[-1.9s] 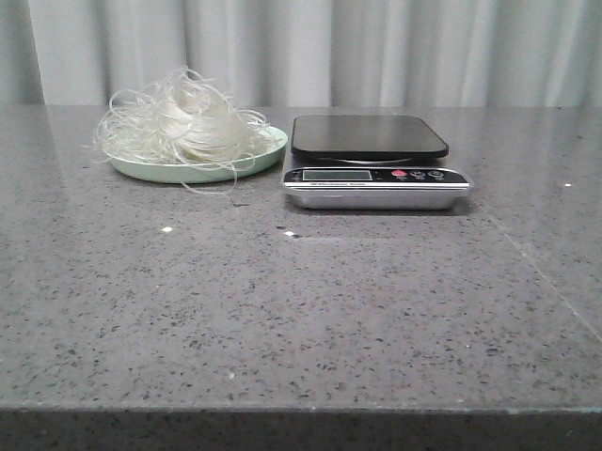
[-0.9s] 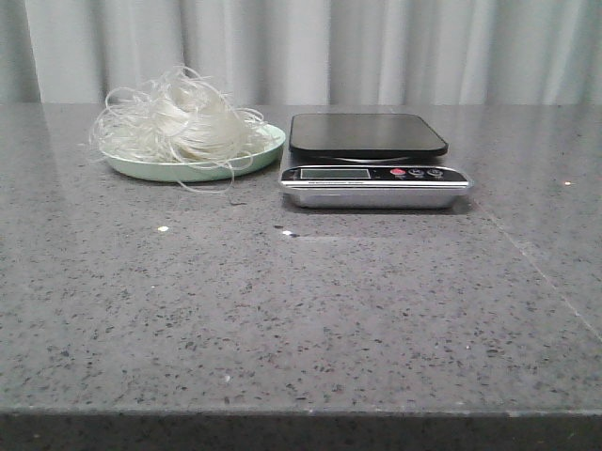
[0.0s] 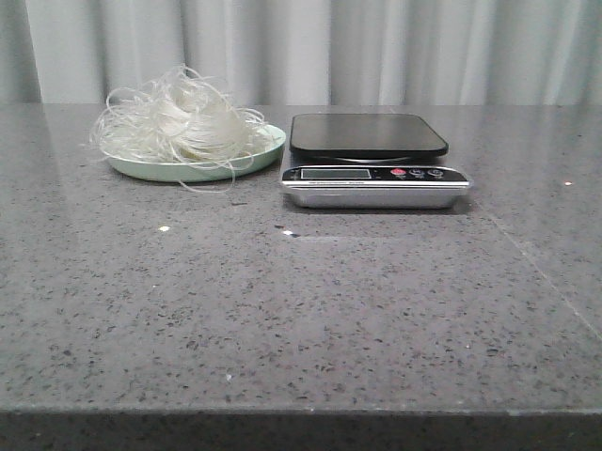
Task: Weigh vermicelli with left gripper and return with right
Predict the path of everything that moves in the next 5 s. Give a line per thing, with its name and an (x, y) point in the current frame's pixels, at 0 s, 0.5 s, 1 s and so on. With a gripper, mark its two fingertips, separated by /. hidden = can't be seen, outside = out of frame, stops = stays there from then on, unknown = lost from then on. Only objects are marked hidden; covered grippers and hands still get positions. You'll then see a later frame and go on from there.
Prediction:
white vermicelli bundle: (183, 124) (183, 124) (183, 124) (183, 128) (191, 91) (302, 55) (346, 89) (351, 99) stops
left gripper: outside outside (74, 0)/(157, 1) (133, 94)/(204, 98) (167, 59)/(214, 64) outside (321, 72)/(383, 73) outside outside outside outside

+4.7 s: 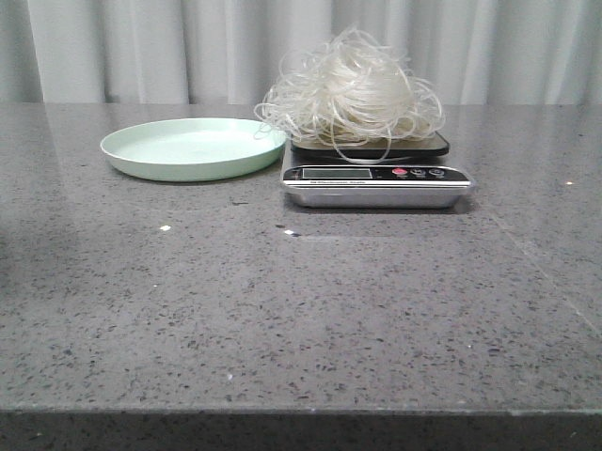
white vermicelli bundle: (352, 97) (352, 97) (352, 97) (352, 97) (352, 97) (352, 97) (352, 100) (347, 101) (240, 80) (188, 123) (187, 122)
right gripper: outside outside outside outside outside outside outside (326, 87)/(354, 79) (223, 39)/(252, 36) (169, 86)/(208, 82) outside

